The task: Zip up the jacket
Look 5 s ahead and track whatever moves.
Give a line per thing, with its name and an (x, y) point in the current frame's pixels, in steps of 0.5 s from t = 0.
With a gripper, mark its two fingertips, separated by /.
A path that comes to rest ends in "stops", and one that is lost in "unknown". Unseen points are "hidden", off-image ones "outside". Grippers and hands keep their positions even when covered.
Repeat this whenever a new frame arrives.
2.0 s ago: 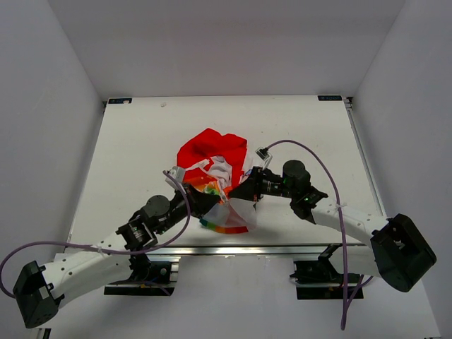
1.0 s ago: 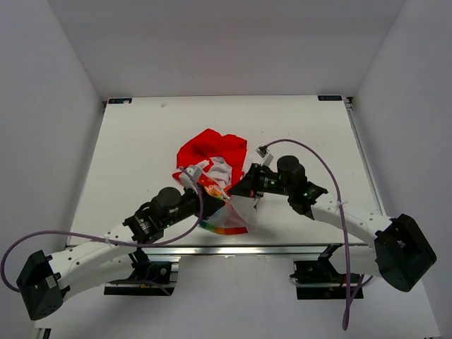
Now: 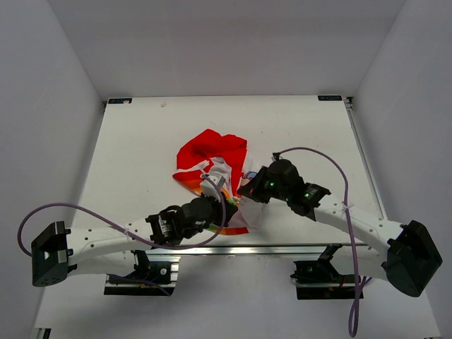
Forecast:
rainbow jacket with red hood: (219, 180) (219, 182) (219, 182) (220, 183) (221, 184) (223, 186) stops
robot's left gripper: (238, 210)/(238, 210) (223, 214)/(232, 217) (206, 221)/(222, 218) (219, 213)/(228, 208) (231, 208)/(235, 205) (234, 207)/(235, 206) (237, 205)/(237, 205) (236, 207)/(236, 207) (233, 211)/(233, 211) (234, 206)/(234, 206) (238, 194)/(238, 194)
robot's right gripper: (239, 189)/(239, 189) (242, 181)/(242, 181) (237, 187)/(237, 187) (236, 191)/(236, 191) (237, 193)/(237, 193) (238, 196)/(238, 196) (237, 196)/(237, 196) (234, 192)/(234, 192) (236, 188)/(241, 189) (243, 199)/(254, 194) (239, 211)/(248, 199)

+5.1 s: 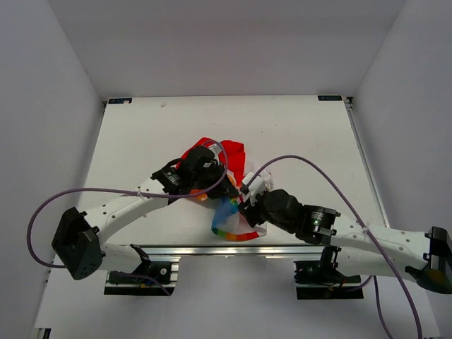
robot's left gripper: (238, 194)/(238, 194) (236, 199)/(236, 199) (237, 198)/(237, 198) (237, 197)/(237, 197) (237, 197)/(237, 197) (233, 201)/(233, 201) (232, 202)/(232, 202) (231, 201)/(231, 201) (226, 202)/(226, 202) (205, 196)/(226, 200) (213, 177)/(230, 193)
robot's right gripper: (239, 209)/(249, 198) (237, 199)/(249, 187) (237, 207)/(252, 191) (237, 205)/(247, 195) (240, 196)/(240, 196) (240, 201)/(240, 201) (239, 198)/(239, 198) (239, 194)/(239, 194) (236, 199)/(236, 199) (239, 192)/(239, 192) (238, 186)/(238, 186)

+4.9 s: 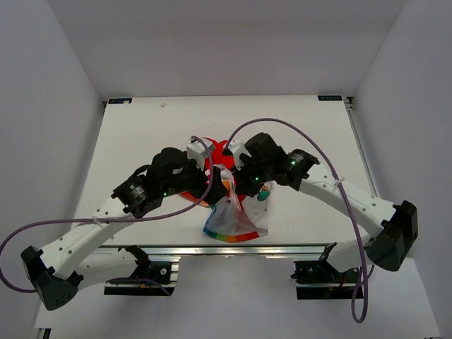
robot's left gripper: (209, 179)/(228, 191) (220, 167)/(234, 188) (223, 167)/(233, 188) (230, 180)/(230, 180) (228, 185)/(228, 185) (226, 197)/(226, 197) (224, 207)/(224, 207) (211, 238)/(228, 248) (179, 192)/(200, 184) (185, 162)/(201, 156) (201, 157)/(201, 157)
robot's right gripper: (237, 192)/(237, 192) (239, 185)/(239, 185) (236, 183)/(236, 183) (237, 184)/(237, 184) (240, 172)/(240, 172) (244, 150)/(244, 150) (234, 138)/(234, 138) (253, 126)/(271, 122) (263, 173)/(282, 171) (251, 145)/(268, 142) (241, 145)/(242, 144)

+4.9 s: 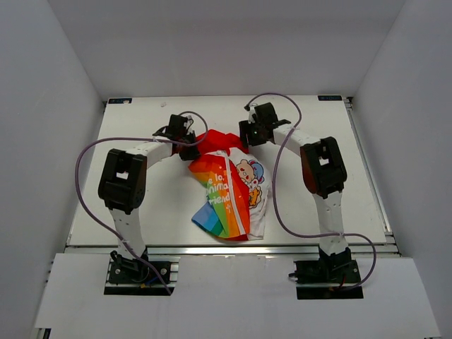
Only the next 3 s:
rainbow jacket with red hood: (230, 184) (229, 172) (236, 131) (234, 161) (231, 174) stops
robot's left gripper: (201, 158)/(201, 158) (200, 126)/(200, 126) (186, 110)/(186, 110) (201, 102)/(201, 102) (198, 125)/(212, 123) (174, 116)/(194, 113) unknown
robot's right gripper: (239, 146)/(249, 144) (258, 122)/(258, 122) (326, 100)/(326, 100) (339, 85)/(339, 85) (266, 113)/(283, 111) (281, 119)/(302, 118) unknown

